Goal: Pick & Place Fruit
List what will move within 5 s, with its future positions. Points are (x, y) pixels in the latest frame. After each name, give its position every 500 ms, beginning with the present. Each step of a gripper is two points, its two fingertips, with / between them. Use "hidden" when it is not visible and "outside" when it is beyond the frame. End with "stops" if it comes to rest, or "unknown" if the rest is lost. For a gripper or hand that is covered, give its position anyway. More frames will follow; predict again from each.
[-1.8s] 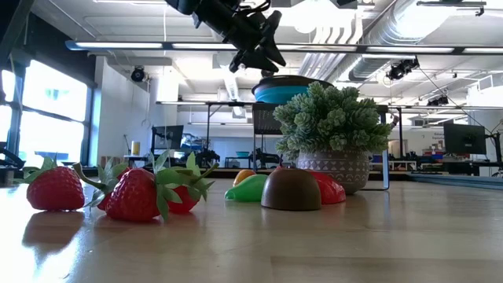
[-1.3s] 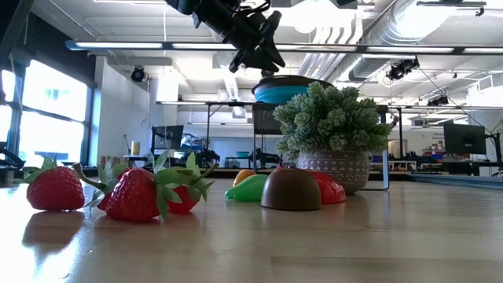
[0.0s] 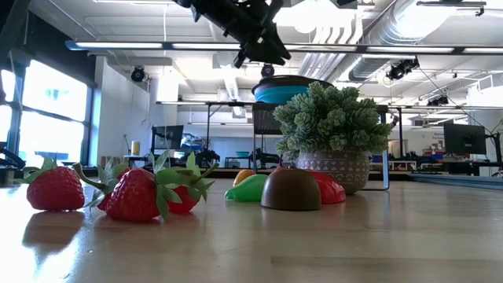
robot's left gripper: (285, 62)/(290, 57) (273, 52)/(277, 47) (232, 16)/(233, 9) (224, 11)/outside (217, 5)/outside (141, 19)/(135, 4) (79, 39)/(66, 23) (58, 101)/(39, 92) (47, 141)/(24, 135) (42, 157)/(17, 152) (39, 166)/(14, 162)
robot's right gripper: (339, 4)/(339, 4) (339, 4)/(339, 4) (337, 1)/(337, 1) outside outside outside (334, 2)/(334, 2) (326, 13)/(326, 13) stops

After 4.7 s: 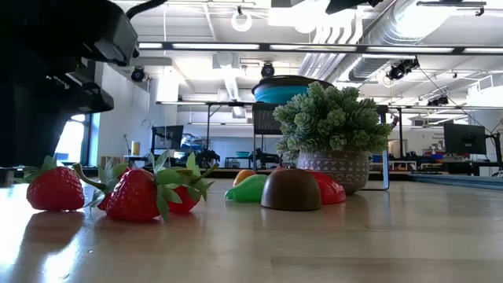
red strawberry: (54, 187) (55, 187) (58, 186) (65, 173) (87, 129) (162, 51) (228, 9) (241, 16) (260, 27) (275, 46) (278, 58)
robot's left gripper: (37, 166)/(12, 162) (43, 178)/(19, 175) (33, 183)/(10, 181) (14, 182)/(13, 182) (54, 127)/(53, 127) (146, 52)/(146, 52) (220, 9)/(220, 9) (230, 24)/(230, 24) (257, 37)/(257, 37) (280, 48)/(280, 48) (271, 65)/(271, 65)

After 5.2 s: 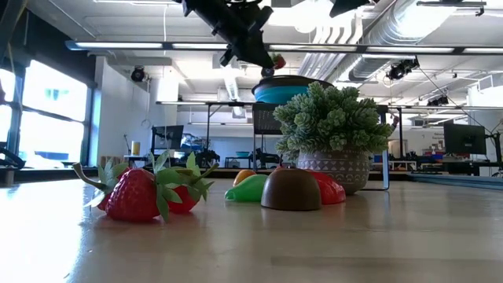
red strawberry: (277, 61) (281, 73) (282, 72) hidden hidden hidden hidden hidden hidden hidden hidden
robot's left gripper: (271, 68)/(271, 68) (274, 77)/(274, 77) (273, 79)/(275, 78) (271, 57)/(274, 54) (257, 21)/(259, 18) (257, 20)/(257, 19) outside outside outside outside outside
robot's right gripper: (331, 17)/(331, 17) (331, 17)/(331, 17) (331, 17)/(331, 17) (331, 17)/(331, 17) (328, 14)/(328, 15) (319, 1)/(319, 1) outside outside outside outside outside

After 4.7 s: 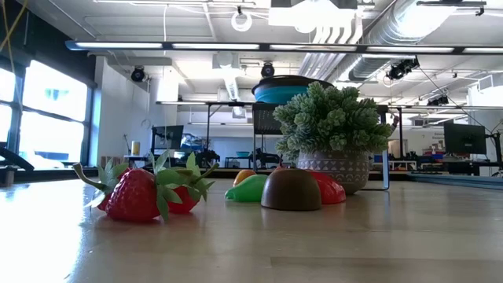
robot's left gripper: outside outside outside outside outside (12, 5)/outside (14, 34)/outside outside outside outside outside

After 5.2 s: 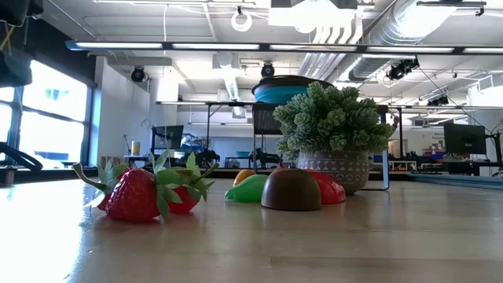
small red cherry: hidden hidden hidden hidden hidden hidden hidden hidden hidden (129, 81) (223, 28)
robot's left gripper: outside outside outside outside outside outside outside outside outside (144, 57)/(144, 57) (226, 6)/(226, 6)

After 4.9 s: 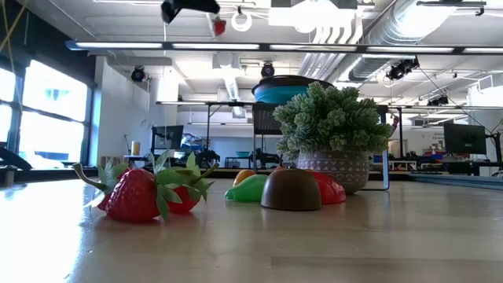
small red cherry: (219, 28) (237, 29) (254, 54) hidden hidden hidden hidden hidden hidden hidden hidden
robot's left gripper: (219, 12)/(219, 12) (234, 17)/(234, 17) (251, 42)/(251, 42) (261, 58)/(261, 58) (263, 69)/(263, 69) (262, 70)/(262, 70) (262, 70)/(266, 67) (254, 49)/(259, 44) (229, 35)/(233, 30) (233, 19)/(237, 11) (214, 4)/outside
robot's right gripper: outside outside (334, 9)/(334, 9) (335, 19)/(335, 19) (332, 27)/(332, 27) (332, 28)/(332, 28) (332, 28)/(333, 28) (334, 29)/(334, 29) (331, 28)/(331, 28) (326, 19)/(326, 19) outside

